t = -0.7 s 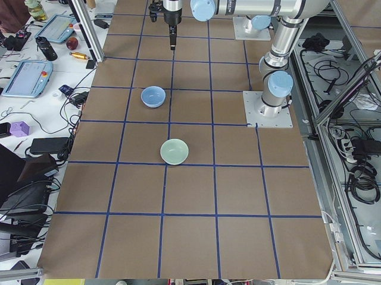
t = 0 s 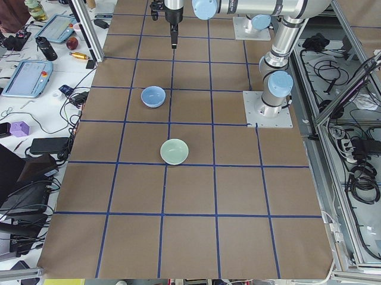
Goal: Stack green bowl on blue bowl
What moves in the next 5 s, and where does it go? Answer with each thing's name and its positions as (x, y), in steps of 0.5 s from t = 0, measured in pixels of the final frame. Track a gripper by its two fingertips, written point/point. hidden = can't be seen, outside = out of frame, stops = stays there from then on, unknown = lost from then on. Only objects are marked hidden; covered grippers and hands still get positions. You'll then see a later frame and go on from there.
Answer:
green bowl: (174, 151) (174, 151) (174, 151) (174, 151) (174, 151) (174, 151) (174, 151) (173, 147) (167, 130) (162, 113) (157, 96)
robot's left gripper: (174, 49)/(173, 36) (174, 55)/(174, 42) (174, 87)/(174, 72) (176, 127)/(177, 109) (172, 159)/(173, 141) (170, 170)/(172, 153) (172, 173)/(174, 158) (176, 166)/(176, 165) (170, 152)/(170, 151) (157, 118)/(157, 118) (154, 97)/(154, 97)

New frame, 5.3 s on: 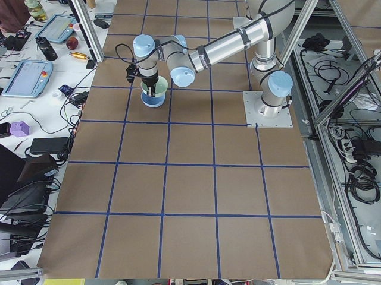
green bowl: (155, 86) (151, 88) (149, 90) (151, 90) (153, 91) (153, 94) stops
robot's left gripper: (154, 96)/(154, 96) (150, 99)/(150, 98) (149, 100)/(149, 99) (151, 99)/(151, 98) (153, 100)/(153, 100) (152, 102)/(152, 99) (149, 100)/(150, 91) (156, 72)/(157, 63) (174, 48)/(175, 37) (178, 42)/(179, 31) (178, 42)/(178, 30)

